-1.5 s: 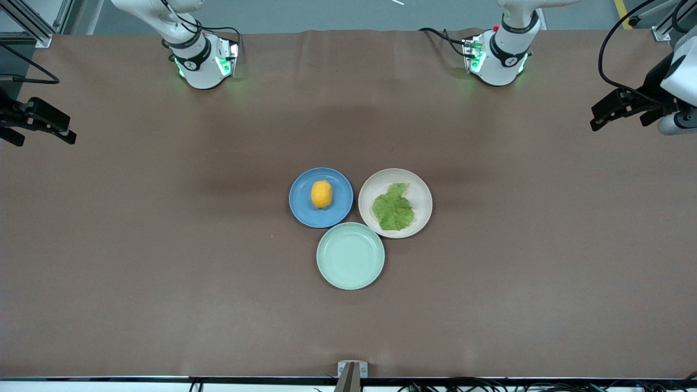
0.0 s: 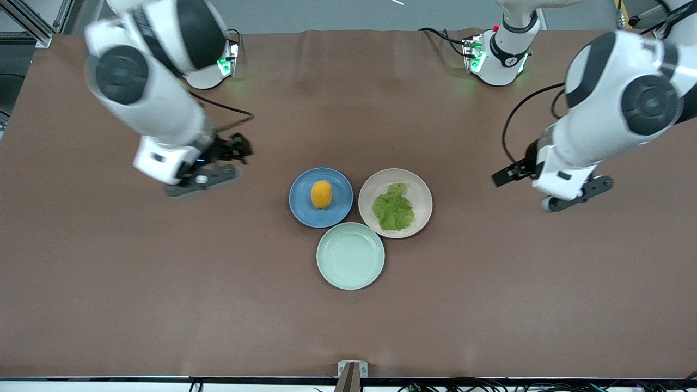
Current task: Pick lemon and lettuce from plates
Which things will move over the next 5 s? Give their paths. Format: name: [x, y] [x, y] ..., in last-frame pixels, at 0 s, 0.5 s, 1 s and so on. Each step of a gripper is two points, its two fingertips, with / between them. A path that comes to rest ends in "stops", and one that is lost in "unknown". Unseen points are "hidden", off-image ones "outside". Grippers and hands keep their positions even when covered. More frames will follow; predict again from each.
yellow lemon: [321, 195] [321, 195] [321, 195] [321, 195] [321, 195] [321, 195] [281, 194] [219, 192] [158, 191] [152, 199] [157, 206]
green lettuce leaf: [393, 208] [393, 208] [393, 208] [393, 208] [393, 208] [393, 209] [422, 215] [466, 222] [509, 229] [513, 234] [512, 236]
robot's left gripper: [497, 182]/[531, 167] [435, 202]/[456, 178] [404, 214]/[414, 188] [399, 213]/[406, 191] [398, 212]/[403, 195] [399, 209]/[401, 202] [412, 210]/[413, 208] [470, 221]/[470, 220] [523, 227]/[524, 225] [522, 232]/[523, 229] [524, 246]/[535, 225]
robot's right gripper: [206, 173]/[245, 161] [294, 188]/[325, 182] [307, 189]/[336, 187] [307, 195]/[336, 192] [307, 196]/[335, 194] [312, 195]/[330, 194] [299, 181]/[318, 179] [166, 156]/[190, 154] [134, 186]/[155, 184] [141, 198]/[160, 197] [147, 206]/[165, 206]

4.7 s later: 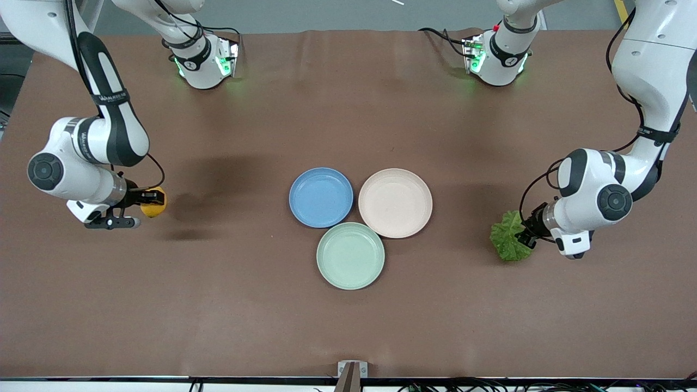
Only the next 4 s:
robot's left gripper: [519, 237]/[524, 226] [529, 246]/[545, 222] [564, 225]/[595, 206] [590, 202]/[630, 186] [612, 177]/[658, 165] [605, 141]/[653, 133] [599, 126]/[646, 120] [590, 127]/[637, 121] [590, 127]/[637, 122]
robot's right gripper: [143, 202]/[161, 202] [149, 209]/[166, 209] [140, 207]/[166, 207] [87, 171]/[123, 170] [42, 156]/[86, 154] [28, 153]/[75, 151] [21, 153]/[69, 151] stops

